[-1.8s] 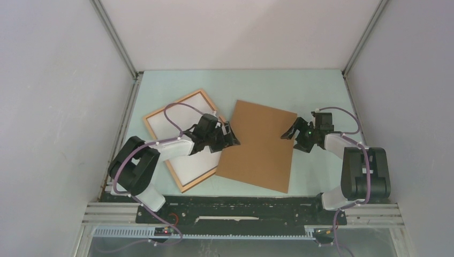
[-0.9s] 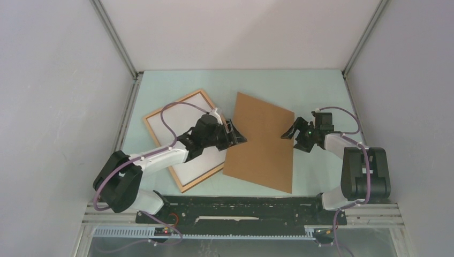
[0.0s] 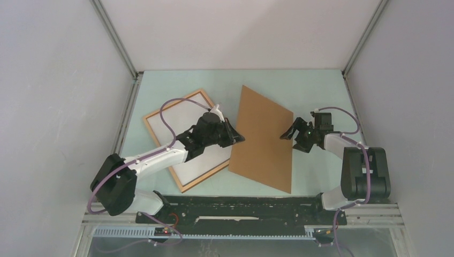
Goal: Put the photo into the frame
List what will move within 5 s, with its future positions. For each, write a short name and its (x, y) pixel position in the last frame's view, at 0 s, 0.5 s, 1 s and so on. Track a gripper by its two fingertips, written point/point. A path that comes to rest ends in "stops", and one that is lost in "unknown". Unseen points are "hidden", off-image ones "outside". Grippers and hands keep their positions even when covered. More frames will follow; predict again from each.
brown backing board: (263, 139) (260, 138) (250, 136) (219, 120) (180, 113) (180, 115) (184, 117) (186, 118) (187, 118) (180, 120) (199, 115)
robot's left gripper: (243, 139)/(244, 139) (242, 136)/(242, 136) (235, 133)/(235, 133) (209, 117)/(209, 117) (168, 111)/(168, 111) (172, 112)/(172, 112) (173, 115)/(173, 115) (178, 115)/(178, 115) (181, 112)/(181, 112) (165, 115)/(186, 105) (141, 123)/(162, 115)
robot's right gripper: (281, 138)/(292, 146) (284, 140)/(297, 149) (273, 138)/(290, 143) (267, 144)/(284, 146) (245, 144)/(262, 141) (197, 177)/(210, 156) (193, 164)/(205, 151) (189, 160)/(202, 148) (194, 150)/(198, 147) (201, 147)/(201, 147) (221, 131)/(221, 131)

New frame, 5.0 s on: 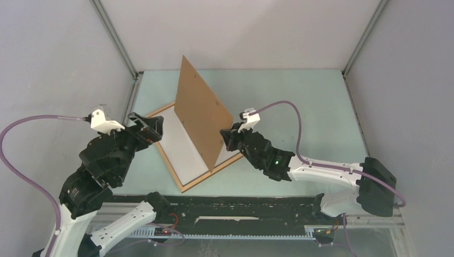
brown backing board: (201, 114) (195, 118) (189, 122) (186, 126) (188, 130) (191, 135) stops
robot's left gripper: (141, 124)/(162, 115) (148, 131)/(169, 123) (155, 133)/(176, 124) (151, 134)/(172, 124) (152, 135)/(172, 125) (154, 135)/(175, 125) (160, 131)/(182, 123) (159, 139)/(176, 127) (158, 164)/(166, 146) (161, 159)/(169, 142) (162, 158)/(170, 142)
robot's right gripper: (221, 131)/(221, 131) (222, 133)/(222, 133) (214, 138)/(214, 138) (213, 142)/(213, 142) (210, 150)/(215, 149) (214, 157)/(226, 157) (218, 167)/(229, 167) (223, 127)/(234, 128) (213, 119)/(223, 120) stops

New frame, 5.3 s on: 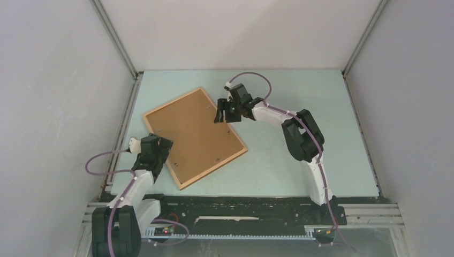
brown backing board: (194, 133) (193, 133) (192, 133) (193, 132) (195, 131) (196, 130) (197, 129) (203, 126) (212, 124) stops
wooden picture frame: (194, 133) (193, 133) (192, 133) (193, 132) (195, 131) (196, 130) (197, 129) (203, 126) (212, 124) stops
robot's left gripper: (162, 158)/(169, 141) (162, 157)/(169, 141) (162, 157)/(169, 141) (163, 157)/(170, 140) (167, 156)/(176, 140) (167, 156)/(178, 142) (170, 153)/(181, 140) (173, 150)/(186, 138) (185, 143)/(201, 136) (182, 155)/(199, 148) (179, 160)/(194, 155)
robot's right gripper: (215, 122)/(226, 121) (213, 122)/(223, 122) (212, 123)/(224, 123) (214, 126)/(226, 125) (221, 123)/(233, 122) (231, 119)/(242, 120) (229, 120)/(236, 121) (234, 120)/(238, 121) (249, 123)/(253, 124) stops

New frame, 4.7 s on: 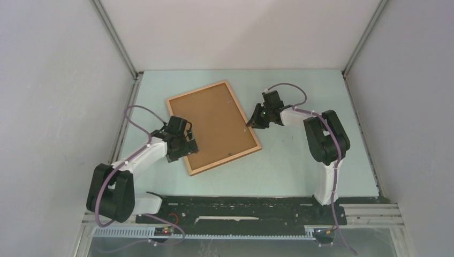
robot's left gripper: (178, 159)/(195, 152) (182, 153)/(193, 149) (181, 153)/(193, 148) (180, 153)/(191, 149) (182, 154)/(189, 152) (182, 154)/(188, 152) (182, 154)/(187, 152) (182, 155)/(185, 152) (179, 154)/(182, 151) (170, 147)/(185, 137) (188, 148)/(201, 140)

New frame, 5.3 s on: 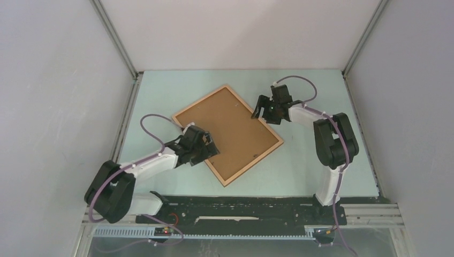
robot's left gripper: (203, 159)/(218, 151) (175, 140)/(188, 127) (185, 136)/(192, 122) (186, 139)/(192, 124) (187, 138)/(191, 128) (188, 137)/(190, 131) (186, 135)/(190, 131) (182, 133)/(192, 127) (184, 135)/(191, 131) stops

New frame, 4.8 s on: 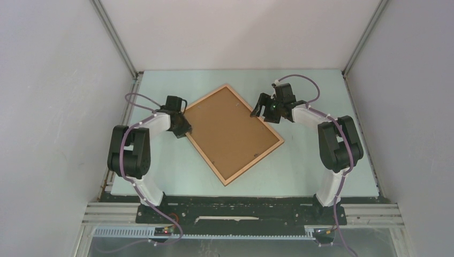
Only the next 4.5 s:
robot's left gripper: (185, 135)/(190, 132) (183, 135)/(187, 132) (180, 134)/(189, 127) (185, 146)/(196, 137) (192, 147)/(202, 139) (194, 142)/(204, 134) (184, 132)/(195, 124) (184, 131)/(192, 127) (182, 130)/(189, 125) (184, 127)/(186, 125)

